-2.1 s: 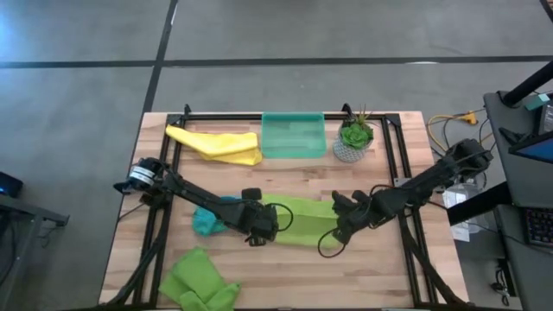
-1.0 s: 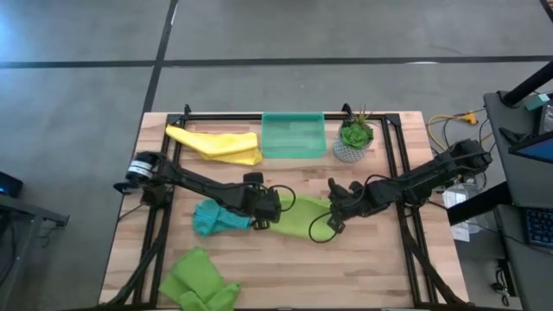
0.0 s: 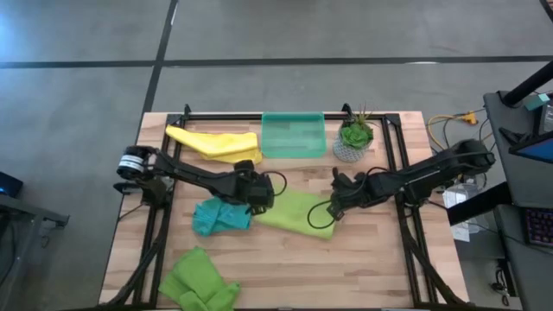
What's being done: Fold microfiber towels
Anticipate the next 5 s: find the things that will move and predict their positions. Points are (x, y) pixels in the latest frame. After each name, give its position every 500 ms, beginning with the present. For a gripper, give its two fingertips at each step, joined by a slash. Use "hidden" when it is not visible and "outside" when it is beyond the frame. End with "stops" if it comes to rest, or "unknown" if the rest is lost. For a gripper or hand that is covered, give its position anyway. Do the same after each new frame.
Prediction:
light green microfiber towel: (296, 213) (296, 213) (296, 213) (302, 215) (308, 218) (314, 220) stops
robot's left gripper: (258, 178)/(261, 187) (267, 196)/(267, 203) (260, 206)/(260, 207) (263, 202)/(264, 203) (272, 212)/(272, 212) (283, 225)/(283, 225) (281, 230)/(281, 230) (280, 230)/(279, 235) (278, 228)/(275, 241) stops
robot's right gripper: (335, 198)/(338, 195) (319, 220)/(322, 212) (315, 238)/(318, 232) (337, 244)/(339, 237) (337, 242)/(339, 236) (336, 246)/(339, 240) (337, 247)/(340, 240) (343, 241)/(344, 232) (346, 247)/(346, 235) (346, 251)/(346, 238) (347, 252)/(347, 239)

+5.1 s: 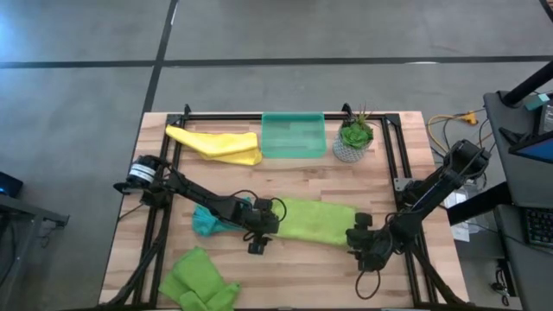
light green microfiber towel: (314, 221) (313, 222) (313, 223) (312, 224) (313, 225) (312, 233) (314, 234) (315, 231) (315, 225) (315, 222) (313, 220)
robot's left gripper: (274, 226)/(272, 238) (274, 226)/(272, 238) (273, 226)/(273, 234) (269, 233)/(269, 235) (271, 229)/(270, 229) (270, 235)/(270, 235) (271, 233)/(271, 234) (272, 228)/(272, 228) (274, 218)/(274, 218) (276, 211)/(276, 211) (275, 207)/(275, 207)
robot's right gripper: (348, 251)/(348, 239) (348, 251)/(349, 239) (348, 249)/(348, 237) (349, 246)/(349, 240) (350, 247)/(350, 247) (350, 257)/(350, 257) (352, 255)/(352, 255) (352, 246)/(352, 246) (355, 240)/(355, 240) (355, 234)/(355, 234) (351, 226)/(352, 224)

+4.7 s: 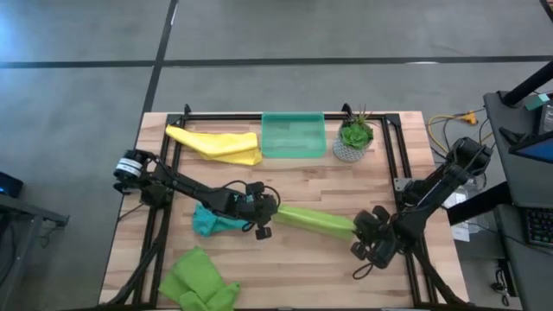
robot's left gripper: (275, 210)/(275, 210) (275, 205)/(275, 207) (274, 196)/(277, 205) (289, 206)/(290, 216) (298, 208)/(297, 218) (305, 210)/(304, 219) (292, 210)/(291, 220) (290, 206)/(290, 216) (284, 206)/(283, 215) (284, 205)/(283, 214) (287, 195)/(286, 205)
robot's right gripper: (353, 231)/(354, 230) (352, 223)/(353, 221) (352, 219)/(356, 215) (334, 224)/(337, 218) (320, 221)/(322, 212) (316, 223)/(318, 214) (325, 226)/(326, 216) (334, 233)/(335, 223) (337, 238)/(338, 228) (347, 244)/(349, 234) (350, 242)/(352, 232)

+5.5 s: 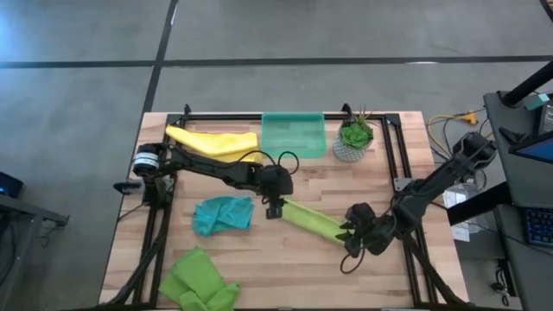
light green microfiber towel: (312, 221) (311, 225) (310, 228) (309, 231) (309, 231) (309, 231) (310, 231) (311, 232) (308, 230) (304, 219) (302, 186)
robot's left gripper: (286, 194)/(287, 202) (286, 196)/(287, 197) (279, 214)/(279, 214) (270, 220)/(270, 220) (271, 211)/(271, 211) (264, 206)/(264, 207) (261, 211)/(261, 212) (263, 212)/(263, 212) (264, 211)/(264, 212) (278, 200)/(278, 200) (253, 155)/(253, 156)
robot's right gripper: (336, 236)/(340, 228) (332, 239)/(336, 231) (331, 238)/(335, 229) (324, 245)/(325, 234) (311, 250)/(312, 236) (308, 245)/(308, 233) (312, 247)/(312, 234) (313, 241)/(313, 235) (311, 231)/(311, 230) (309, 216)/(309, 215) (309, 180)/(309, 180)

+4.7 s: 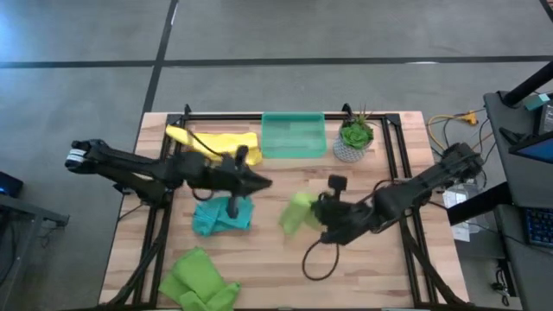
light green microfiber towel: (302, 213) (301, 174) (297, 166) (291, 178) (288, 178) (286, 179) (286, 178) (285, 171) (283, 162) stops
robot's left gripper: (272, 180)/(272, 181) (249, 144)/(249, 145) (280, 138)/(279, 155) (290, 132)/(282, 157) (301, 143)/(289, 170) (300, 150)/(286, 177) (300, 151)/(286, 177) (306, 153)/(292, 180) (309, 153)/(294, 180) (309, 152)/(295, 179) (296, 145)/(280, 170)
robot's right gripper: (310, 202)/(310, 202) (307, 168)/(307, 168) (303, 163)/(303, 163) (301, 176)/(301, 176) (301, 175)/(301, 175) (301, 172)/(301, 171) (301, 166)/(301, 166) (299, 159)/(299, 159) (297, 147)/(297, 147) (289, 141)/(289, 141) (291, 145)/(291, 145)

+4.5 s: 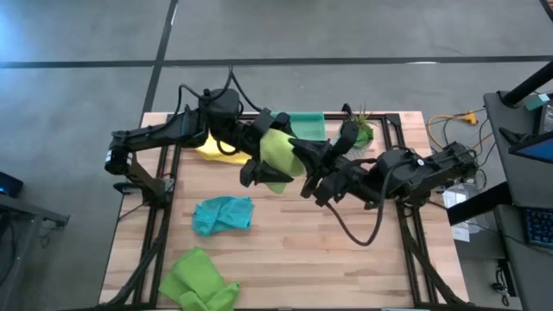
light green microfiber towel: (282, 158) (281, 158) (281, 158) (282, 156) (284, 151) (284, 147) (289, 145) (295, 144) (295, 140) (294, 135) (292, 132)
robot's left gripper: (309, 152)/(295, 179) (296, 146)/(278, 171) (299, 153)/(283, 175) (301, 157)/(285, 178) (305, 166)/(296, 178) (297, 172)/(296, 173) (297, 169)/(296, 169) (298, 165)/(298, 166) (297, 165)/(297, 165) (301, 157)/(301, 157) (299, 154)/(299, 155)
robot's right gripper: (288, 141)/(288, 141) (291, 145)/(291, 145) (292, 145)/(292, 145) (291, 141)/(291, 141) (291, 140)/(291, 140) (293, 133)/(294, 132) (315, 123)/(322, 112) (321, 131)/(333, 110) (326, 153)/(333, 130) (315, 159)/(321, 139) (308, 147)/(315, 126)

